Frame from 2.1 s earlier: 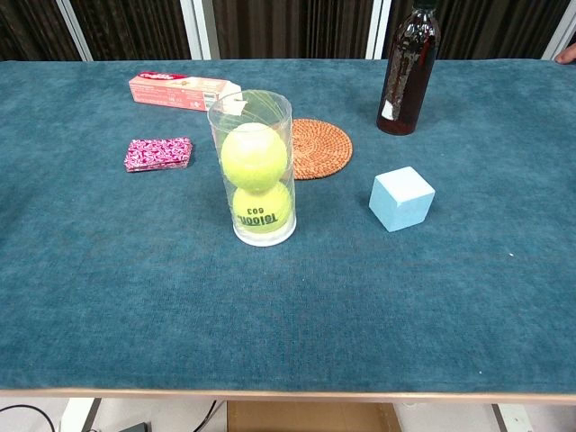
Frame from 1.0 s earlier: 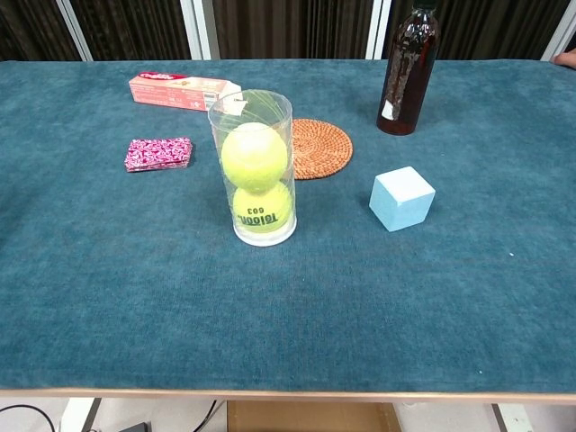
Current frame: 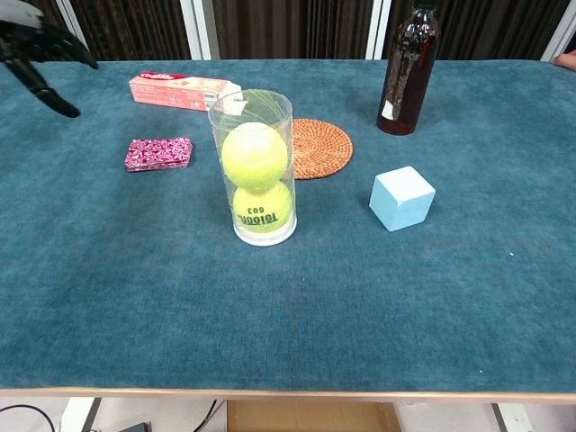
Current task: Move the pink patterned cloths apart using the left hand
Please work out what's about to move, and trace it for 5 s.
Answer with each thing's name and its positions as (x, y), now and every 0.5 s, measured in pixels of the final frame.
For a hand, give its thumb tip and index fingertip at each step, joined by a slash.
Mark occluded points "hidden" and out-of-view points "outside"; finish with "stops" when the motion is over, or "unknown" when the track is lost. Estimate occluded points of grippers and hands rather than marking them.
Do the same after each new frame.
pink patterned cloth stack: (158, 152) (158, 152) (158, 152) (158, 152) (158, 152) (158, 153) (160, 151) (160, 147) (158, 144) (154, 143) (144, 156)
left robot hand: (78, 114)/(96, 67) (117, 141)/(133, 105) (135, 156)/(149, 125) (149, 165)/(161, 134) (154, 169)/(165, 138) (155, 170)/(164, 139) (156, 167)/(165, 138) (157, 163)/(166, 134) (154, 160)/(164, 131) (150, 160)/(161, 129) (139, 174)/(155, 140)

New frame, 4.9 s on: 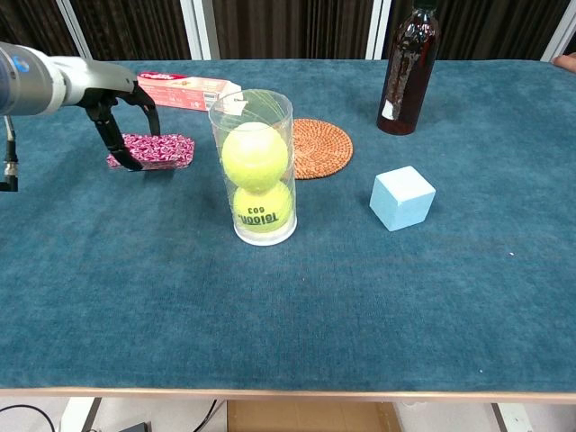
pink patterned cloth stack: (145, 150) (139, 177) (176, 185) (196, 187) (206, 193) stops
left robot hand: (140, 168)/(156, 135) (132, 199)/(153, 160) (171, 204)/(189, 168) (190, 206)/(208, 170) (201, 210)/(220, 175) (201, 199)/(221, 158) (173, 156)/(190, 116) (143, 149)/(156, 115) (154, 160)/(165, 129) (165, 169)/(174, 137) (164, 171)/(173, 138)

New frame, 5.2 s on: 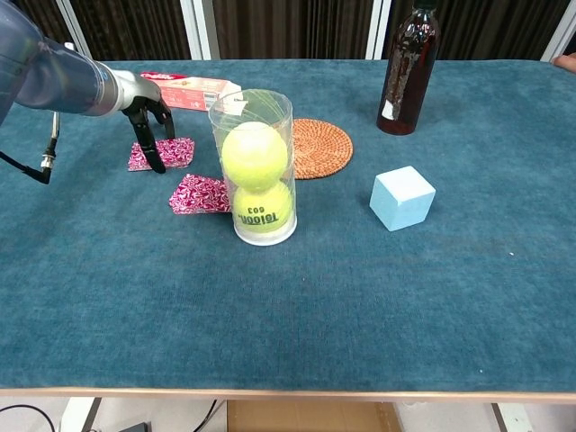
pink patterned cloth stack: (161, 153) (161, 154) (160, 153) (160, 151) (158, 149) (158, 141) (175, 119) (211, 116) (228, 123) (227, 129) (228, 135)
left robot hand: (163, 172)/(171, 139) (165, 170)/(171, 141) (165, 168)/(172, 140) (165, 165)/(171, 138) (163, 162)/(170, 136) (162, 152)/(171, 127) (179, 132)/(186, 106) (215, 129)/(223, 103) (232, 135)/(240, 110) (233, 133)/(242, 106) (228, 103)/(242, 66)

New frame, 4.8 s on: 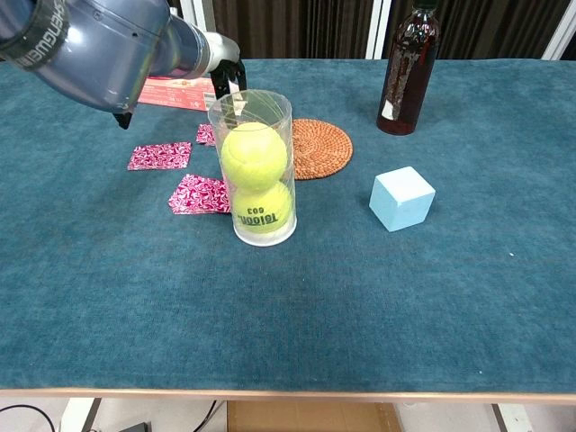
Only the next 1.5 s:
left robot hand: (233, 127)/(244, 99) (220, 67)/(240, 15) outside outside

